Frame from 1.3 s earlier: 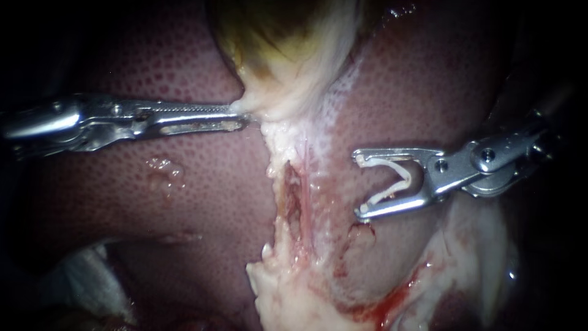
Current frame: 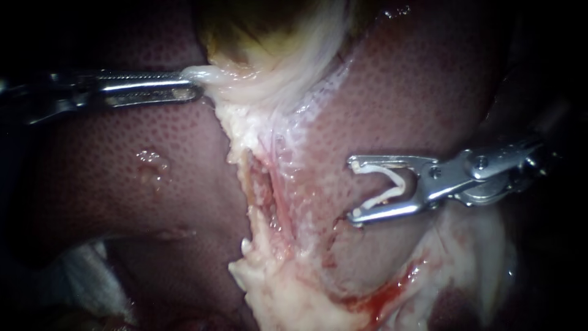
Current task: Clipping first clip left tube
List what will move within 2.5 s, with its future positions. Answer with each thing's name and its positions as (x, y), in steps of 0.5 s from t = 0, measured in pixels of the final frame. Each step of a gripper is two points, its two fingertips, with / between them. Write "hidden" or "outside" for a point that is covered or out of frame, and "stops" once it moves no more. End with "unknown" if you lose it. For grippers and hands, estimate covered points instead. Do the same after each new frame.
white surgical clip: (379, 188) (321, 212) (293, 221) (266, 229) (256, 240) (248, 242)
left gripper: (205, 77)/(205, 91) (206, 79)/(206, 93) (208, 82)/(208, 96) (210, 85)/(210, 98) stops
right gripper: (349, 162)/(350, 219) (295, 192)/(294, 242) (270, 200)/(266, 250) (244, 207)/(239, 257) (234, 225)/(231, 269) (225, 235)/(224, 258)

